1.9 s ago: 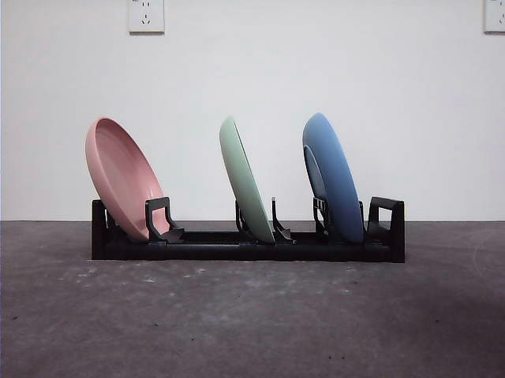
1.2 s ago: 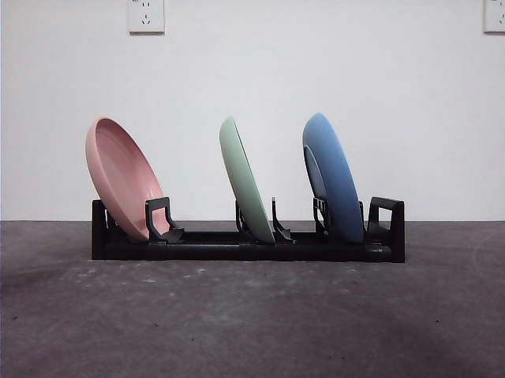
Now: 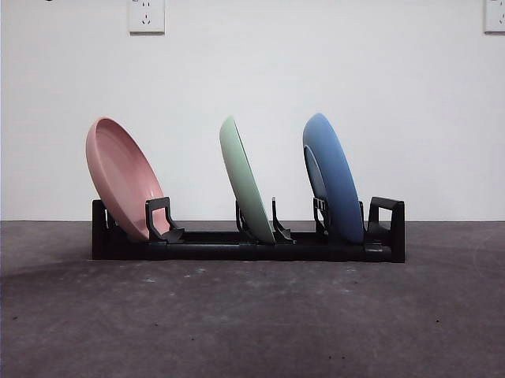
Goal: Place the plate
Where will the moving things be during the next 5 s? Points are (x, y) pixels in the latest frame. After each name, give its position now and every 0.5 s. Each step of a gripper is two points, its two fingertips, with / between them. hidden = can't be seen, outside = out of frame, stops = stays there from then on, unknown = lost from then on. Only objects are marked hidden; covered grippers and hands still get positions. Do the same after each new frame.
blue plate: (333, 178) (333, 178) (333, 178) (333, 178) (333, 178) (332, 178) (323, 133) (342, 62) (396, 73) (372, 151) (325, 284)
left gripper: (49, 1)/(99, 0) (30, 29)/(81, 0) (38, 27)/(88, 0) (42, 27)/(92, 0) (43, 27)/(93, 0) (45, 28)/(95, 0) (46, 28)/(96, 0) (44, 30)/(94, 0) (42, 33)/(92, 0) stops
right gripper: outside (444, 1)/(486, 18) (346, 39)/(392, 80) (301, 83)/(339, 119) (299, 115)/(321, 128) (304, 125)/(314, 127) (302, 76)/(309, 76) outside outside (295, 115)/(307, 107) (231, 295)/(242, 283)

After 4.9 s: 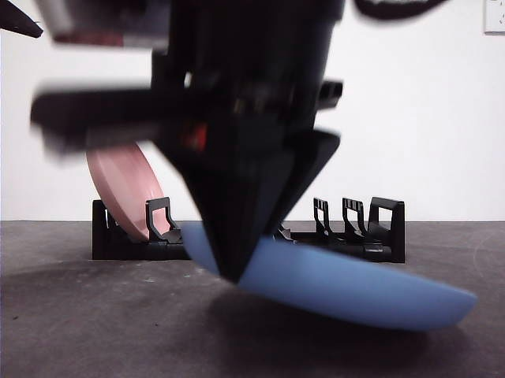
blue plate: (327, 277) (320, 309) (317, 315) stops
pink plate: (127, 180) (127, 180) (127, 180) (127, 180) (127, 180) (127, 180) (127, 180) (127, 179) (124, 176) (122, 153) (127, 121)
left gripper: (42, 35)/(92, 0) (39, 35)/(90, 0) (39, 36)/(89, 0) (38, 38)/(88, 0) (2, 72)/(82, 50) (43, 97)/(110, 101) (80, 120)/(128, 142) (98, 129)/(110, 136) (98, 125)/(102, 129) (97, 101)/(100, 105) (97, 70)/(100, 74)
right gripper: (230, 281)/(241, 270) (230, 346)/(243, 330) (128, 256)/(252, 220) outside outside outside outside outside outside outside outside

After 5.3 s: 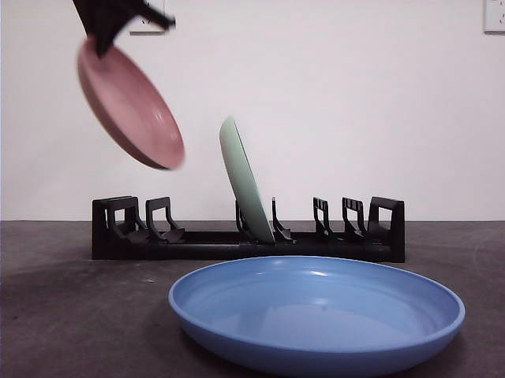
pink plate: (131, 103) (130, 35) (149, 10) (180, 73) (266, 187) (302, 242) (315, 264) (313, 286) (315, 298) stops
left gripper: (97, 54)/(100, 57) outside outside outside (169, 172)/(178, 168) (200, 222)/(209, 217) (211, 240)/(221, 235) (203, 245)/(231, 233) (184, 212)/(260, 173) (150, 111)/(228, 51) outside

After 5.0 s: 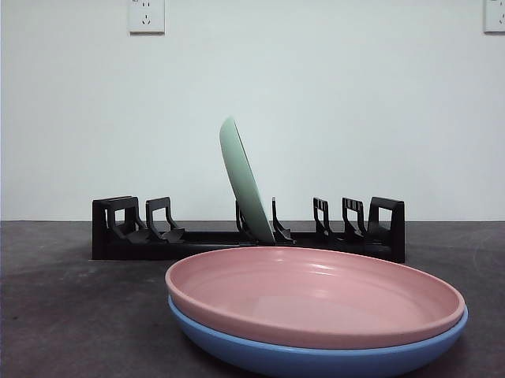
green plate: (245, 180) (245, 180) (245, 180) (245, 180) (245, 180) (245, 180) (245, 179) (247, 160) (260, 93) (296, 48) (343, 34)
right gripper: outside outside (347, 0)/(391, 31) (243, 8)/(286, 68) (209, 63)/(248, 107) (208, 105)/(239, 134) (219, 125)/(230, 127) (221, 104)/(228, 106) (227, 44)/(234, 46) outside outside

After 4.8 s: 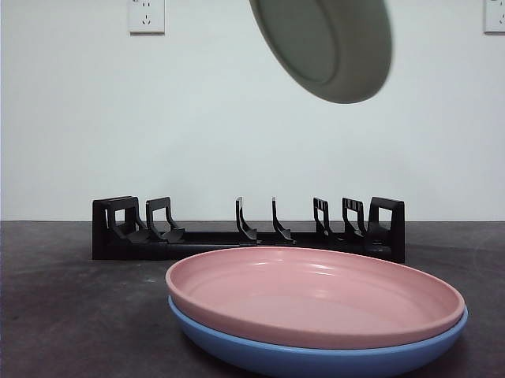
green plate: (320, 24) (383, 54) (377, 152) (335, 246) (323, 273) (318, 283) stops
right gripper: outside outside (315, 119)/(326, 110) (270, 249)/(283, 236) (240, 223)/(298, 205) outside outside outside outside outside outside

